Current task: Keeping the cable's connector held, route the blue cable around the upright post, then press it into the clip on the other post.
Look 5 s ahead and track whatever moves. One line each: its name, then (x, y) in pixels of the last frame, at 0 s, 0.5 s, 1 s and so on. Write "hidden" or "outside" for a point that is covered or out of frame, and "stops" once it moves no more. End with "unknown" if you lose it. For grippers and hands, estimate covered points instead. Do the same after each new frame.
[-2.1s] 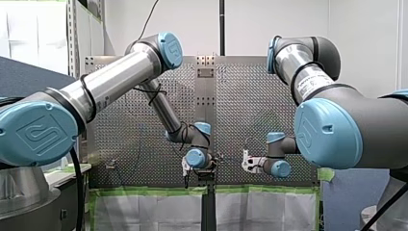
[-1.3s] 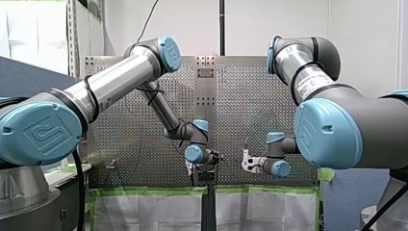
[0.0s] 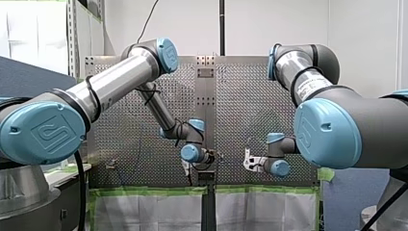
robot's left gripper: (214, 158) (211, 156) (211, 156) (209, 157) (208, 160) (210, 165) (213, 162) (217, 162) (219, 161) (222, 162) (224, 161)

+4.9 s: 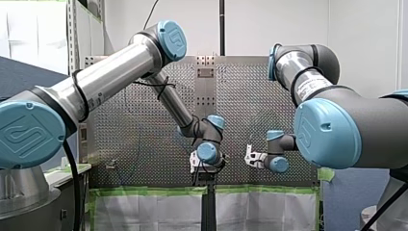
robot's left gripper: (223, 162) (225, 158) (225, 158) (225, 159) (221, 163) (216, 165) (216, 164) (215, 164) (219, 159) (223, 150) (222, 138)

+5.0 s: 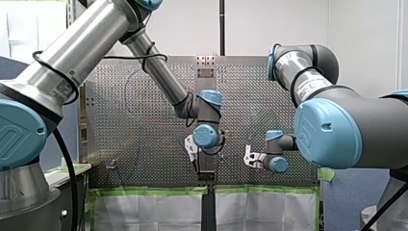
robot's left gripper: (222, 138) (217, 126) (208, 123) (198, 120) (188, 118) (184, 119) stops

